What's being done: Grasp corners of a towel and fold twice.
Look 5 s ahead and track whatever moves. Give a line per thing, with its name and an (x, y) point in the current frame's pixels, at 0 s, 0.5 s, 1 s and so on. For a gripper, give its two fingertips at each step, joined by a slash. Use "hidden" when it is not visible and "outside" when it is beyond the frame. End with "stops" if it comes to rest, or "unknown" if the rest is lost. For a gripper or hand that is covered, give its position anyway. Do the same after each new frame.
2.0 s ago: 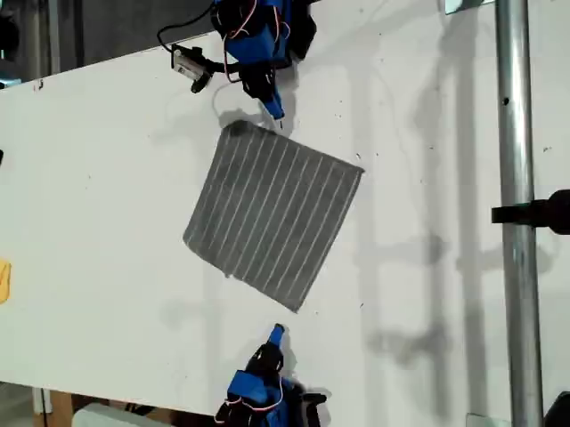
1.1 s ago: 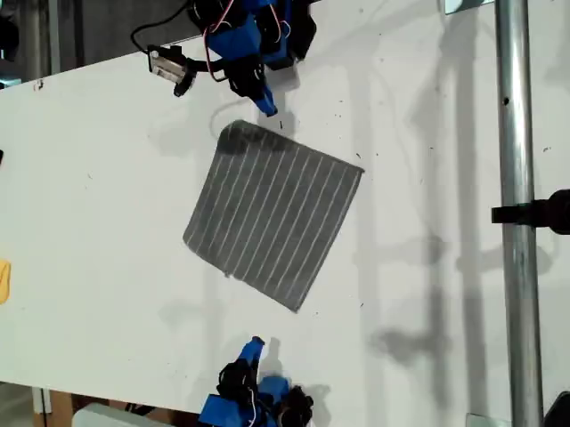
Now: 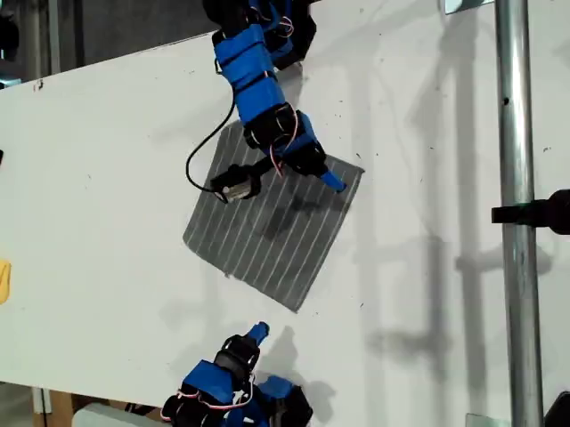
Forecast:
gray striped towel: (272, 212) (270, 212) (267, 212) (266, 212) (266, 212) (264, 213) (263, 212) (262, 208) (262, 205) (247, 195) (250, 202)
robot's left gripper: (263, 326)/(263, 325) (267, 328)/(268, 327) (268, 329)/(269, 327) (268, 315)/(288, 293) (279, 301)/(301, 281) (282, 299)/(292, 288) (288, 292)/(289, 292) (287, 299)/(287, 299) (250, 287)/(250, 286) (199, 256)/(199, 256) (222, 264)/(223, 264)
robot's right gripper: (315, 157)/(297, 127) (328, 162)/(312, 138) (326, 170)/(326, 169) (327, 171)/(326, 171) (327, 171)/(326, 171) (327, 172)/(327, 171) (324, 173)/(324, 172) (337, 179)/(337, 179) (292, 145)/(292, 145) (235, 119)/(235, 118) (268, 130)/(268, 129)

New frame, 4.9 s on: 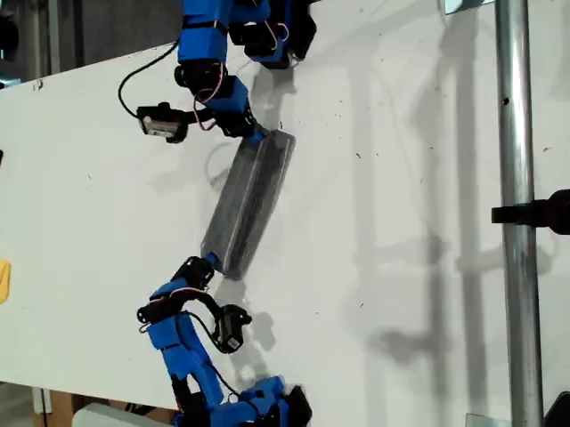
gray striped towel: (249, 201) (253, 204) (253, 205) (259, 205) (260, 205) (260, 205) (260, 207) (252, 212) (257, 181) (265, 177) (263, 194)
robot's left gripper: (209, 262)/(209, 262) (234, 265)/(234, 264) (226, 271)/(233, 263) (204, 292)/(216, 272) (246, 324)/(253, 315) (280, 325)/(282, 323) (290, 325)/(292, 321) (296, 325)/(300, 319) stops
robot's right gripper: (259, 129)/(259, 128) (278, 134)/(278, 134) (278, 140)/(278, 136) (268, 100)/(271, 76) (271, 98)/(282, 72) (275, 100)/(289, 65) (284, 127)/(296, 95) (265, 154)/(272, 133) (249, 134)/(249, 133) (250, 155)/(250, 154) (237, 212)/(238, 209)

